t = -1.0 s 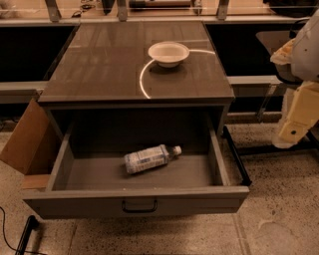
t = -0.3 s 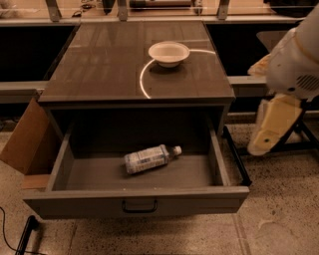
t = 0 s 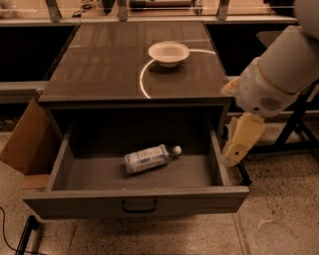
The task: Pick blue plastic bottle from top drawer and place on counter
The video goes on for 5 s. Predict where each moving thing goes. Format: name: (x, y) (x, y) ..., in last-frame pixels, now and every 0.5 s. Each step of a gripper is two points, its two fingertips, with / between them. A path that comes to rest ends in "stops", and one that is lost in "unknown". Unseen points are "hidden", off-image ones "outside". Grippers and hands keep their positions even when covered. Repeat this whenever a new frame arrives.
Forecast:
clear plastic bottle with blue label: (151, 159) (151, 159) (151, 159) (151, 159) (151, 159) (151, 159) (151, 159) (151, 159) (151, 161) (154, 163) (168, 154)
robot gripper with yellow fingers: (228, 163)/(222, 91) (202, 174)/(196, 108) (195, 171)/(190, 107) (181, 171)/(177, 112) (174, 173)/(169, 119) (169, 175)/(162, 123) (166, 177)/(157, 127) (159, 175)/(151, 134) (152, 171)/(147, 149) (153, 170)/(148, 153) (167, 164)/(162, 144)

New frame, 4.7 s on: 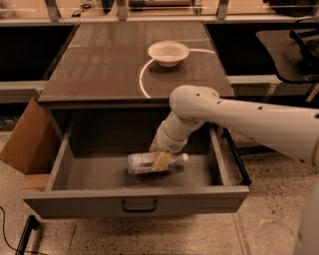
clear plastic bottle with blue label: (156, 162) (174, 150) (186, 140) (195, 128) (203, 110) (192, 93) (180, 76) (171, 74) (168, 72) (166, 73) (163, 77)
robot gripper with yellow fingers: (155, 170)/(150, 152) (174, 160)/(168, 140) (185, 151)/(179, 129) (193, 139)/(188, 116) (202, 122)/(197, 98) (191, 103)/(186, 80) (179, 85)/(174, 63) (171, 82)/(166, 61) (167, 80)/(162, 60) (167, 81)/(163, 55) (171, 88)/(168, 41)

